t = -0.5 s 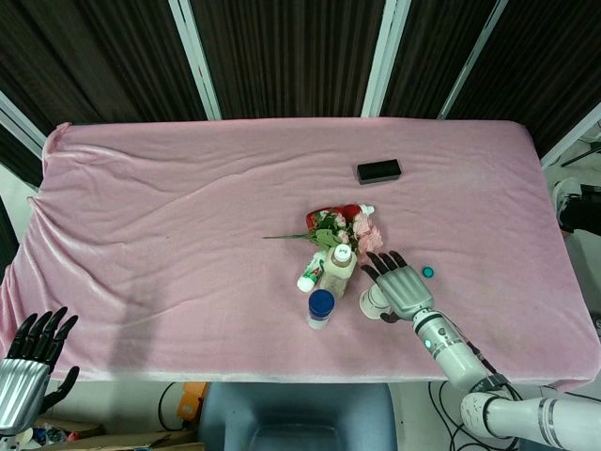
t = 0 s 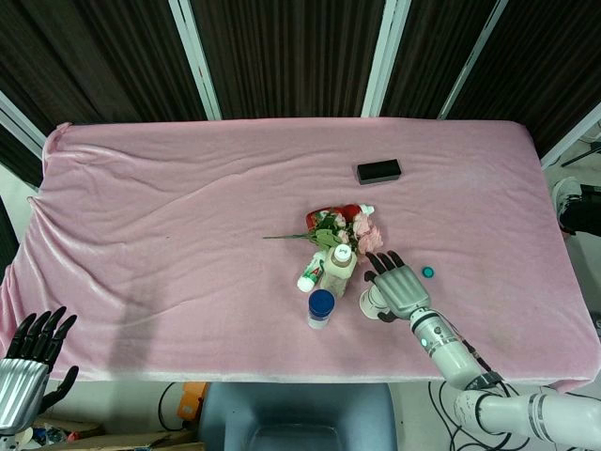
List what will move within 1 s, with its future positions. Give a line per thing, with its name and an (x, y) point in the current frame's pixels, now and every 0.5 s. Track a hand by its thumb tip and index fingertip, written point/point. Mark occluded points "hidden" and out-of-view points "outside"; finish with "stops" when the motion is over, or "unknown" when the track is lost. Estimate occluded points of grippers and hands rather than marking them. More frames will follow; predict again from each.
white paper cup: (376, 302) (403, 283) (419, 273)
right robot hand: (378, 315)/(366, 279) (405, 296)/(400, 266) (420, 283)/(418, 256)

